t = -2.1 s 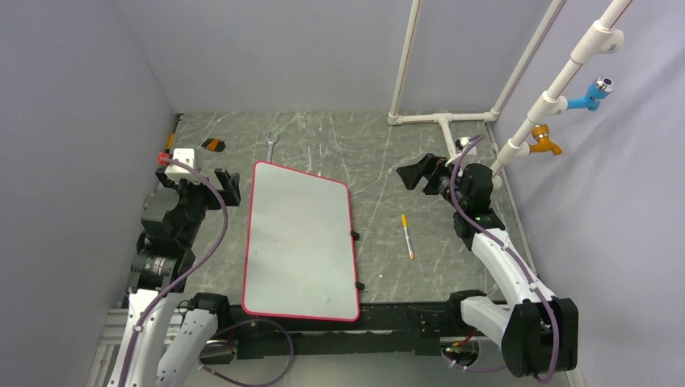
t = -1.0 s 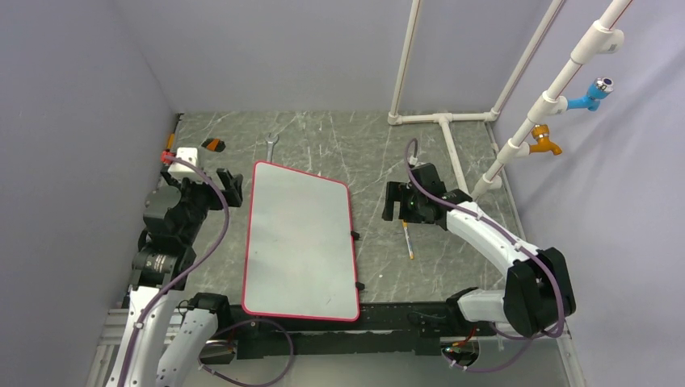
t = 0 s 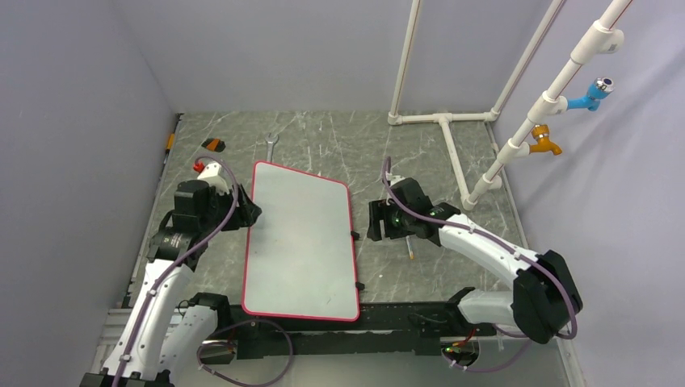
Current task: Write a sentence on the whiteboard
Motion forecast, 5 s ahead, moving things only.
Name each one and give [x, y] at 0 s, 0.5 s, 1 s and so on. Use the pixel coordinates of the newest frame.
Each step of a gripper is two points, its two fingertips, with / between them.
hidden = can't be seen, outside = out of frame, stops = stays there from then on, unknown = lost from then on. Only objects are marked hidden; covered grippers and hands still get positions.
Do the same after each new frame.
red-framed whiteboard: [301, 244] [303, 242] [306, 241] [314, 235] stops
white marker: [408, 238] [408, 238] [408, 238] [408, 238] [408, 238] [408, 236] [410, 210] [376, 204] [342, 207] stops
yellow marker cap: hidden hidden hidden [405, 221] hidden hidden [410, 191] [367, 183] [329, 193] [325, 188] [324, 187]
robot's left gripper: [241, 212]/[260, 209] [260, 211]/[272, 209] [282, 196]/[293, 195] [303, 170]/[317, 172] [284, 160]/[310, 164] [273, 161]/[300, 170] [287, 167]/[308, 178] [306, 175]/[318, 186] [315, 180]/[322, 187] [318, 183]/[323, 187] [321, 185]/[323, 187]
robot's right gripper: [368, 234]/[390, 230] [372, 230]/[396, 226] [376, 226]/[401, 223] [391, 217]/[419, 220] [401, 237]/[419, 241] [409, 236]/[410, 237] [411, 209]/[412, 209] [375, 203]/[376, 202] [341, 208]/[342, 208] [337, 201]/[338, 200] [335, 202]/[336, 201]

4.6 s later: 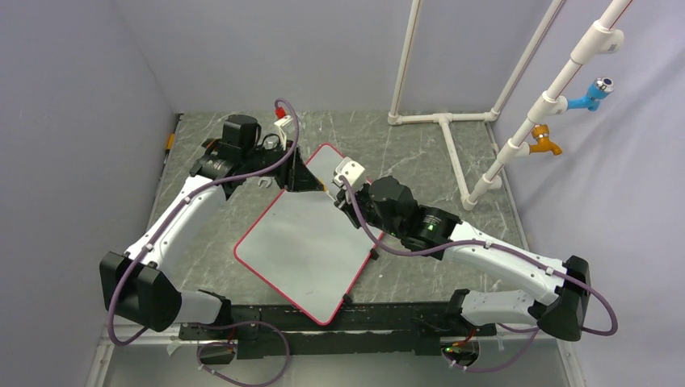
white marker: [338, 203] [338, 203] [338, 203] [338, 203] [335, 200] [331, 190] [327, 176] [322, 164] [321, 159] [317, 161] [312, 165]
yellow marker cap: [324, 187] [324, 187] [324, 188] [323, 188] [319, 188] [311, 180] [302, 169] [295, 158] [292, 154] [286, 157] [279, 162]
robot's left gripper: [319, 183]/[323, 187] [321, 185]/[323, 187] [323, 185]/[324, 185] [322, 185]/[322, 186] [318, 187]/[319, 188] [315, 181]/[316, 183] [306, 169]/[307, 171] [301, 157]/[301, 159] [295, 153]/[296, 155] [291, 156]/[291, 158] [284, 160]/[285, 163]
robot's right gripper: [336, 201]/[337, 200] [335, 201]/[336, 200] [335, 199]/[336, 198] [327, 206]/[352, 181] [342, 193]/[368, 173] [350, 182]/[365, 168] [356, 165]/[358, 155] [359, 157]/[349, 148] [345, 166]/[331, 152] [329, 168]/[321, 158] [319, 170]/[311, 161]

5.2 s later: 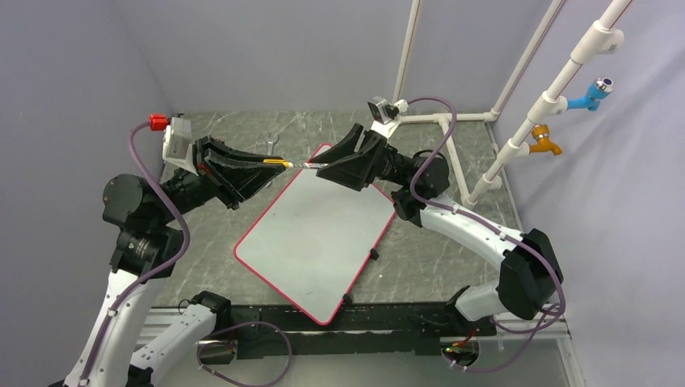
white marker: [310, 166] [309, 166] [309, 164] [309, 164] [307, 164] [306, 165] [306, 167] [304, 168] [311, 176] [328, 170] [335, 174]
yellow marker cap: [277, 163] [276, 164] [278, 160] [277, 161] [275, 162] [274, 165] [273, 166] [271, 167] [278, 173] [253, 156] hidden
robot's left gripper: [282, 161]/[283, 163] [281, 161]/[282, 164] [284, 158]/[285, 161] [282, 159]/[283, 161] [281, 160]/[282, 163] [279, 163]/[280, 166] [278, 164]/[279, 167] [277, 165]/[278, 168] [278, 171]/[279, 173] [257, 152]/[259, 154] [227, 138]/[230, 138]
robot's right gripper: [318, 170]/[309, 161] [317, 173]/[307, 162] [302, 171]/[295, 163] [297, 174]/[290, 167] [299, 173]/[292, 166] [299, 172]/[292, 165] [295, 171]/[292, 167] [292, 169]/[290, 167] [298, 174]/[297, 172] [320, 168]/[319, 166] [330, 170]/[330, 168]

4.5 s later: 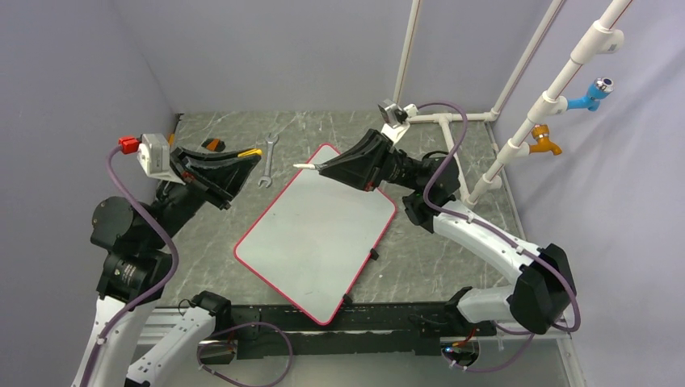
white marker: [330, 169] [336, 175] [342, 180] [347, 186] [351, 190] [353, 192] [354, 192] [354, 193] [355, 195] stops
yellow marker cap: [250, 154] hidden hidden hidden hidden [198, 223] stops
robot's left gripper: [255, 150]/[257, 152] [224, 140]/[227, 140] [208, 197]/[210, 195] [213, 220]/[215, 218] [210, 227]/[220, 217] [190, 219]/[211, 195] [196, 183]/[224, 171] [247, 181]/[267, 180] [277, 192]/[287, 193] [295, 187]/[301, 188] [290, 183]/[307, 187]
robot's right gripper: [321, 168]/[320, 166] [330, 171]/[331, 169] [335, 180]/[336, 178] [342, 186]/[343, 185] [344, 191]/[346, 190] [347, 193]/[349, 191] [348, 193]/[350, 192] [348, 194]/[350, 192] [348, 197]/[350, 195] stops

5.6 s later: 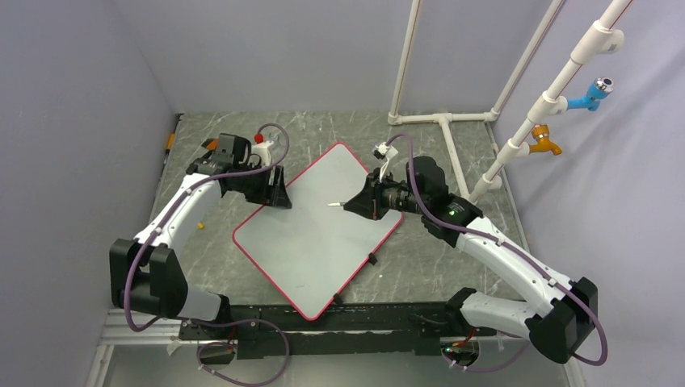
white marker: [352, 204] [347, 207] [341, 212] [328, 225] [307, 239] [287, 248] [280, 249] stops
robot's right gripper: [345, 205]/[347, 204] [339, 207]/[341, 206] [338, 211]/[340, 210] [323, 227]/[325, 224] [299, 239]/[301, 236] [279, 251]/[281, 248] [273, 252]/[275, 249] [276, 246]/[278, 243] [279, 238]/[281, 235] [275, 243]/[277, 240] [274, 250]/[276, 247]

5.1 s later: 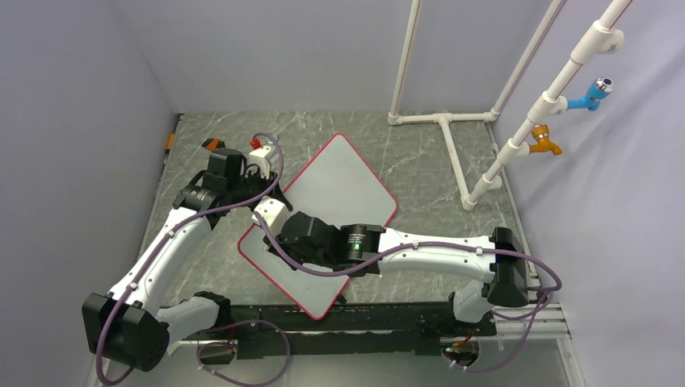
white marker: [279, 244] [280, 245] [291, 256] [296, 257] [294, 254] [291, 251] [289, 248] [294, 243] [301, 237] [309, 234] [322, 231]
robot's right gripper: [274, 250]/[276, 246] [274, 250]/[277, 247] [291, 264]/[293, 261] [291, 259]/[293, 255] [284, 259]/[286, 256] [285, 255]/[287, 252] [286, 250]/[288, 247] [288, 246]/[290, 243] [294, 238]/[297, 235] [301, 235]/[303, 232] [313, 233]/[316, 230]

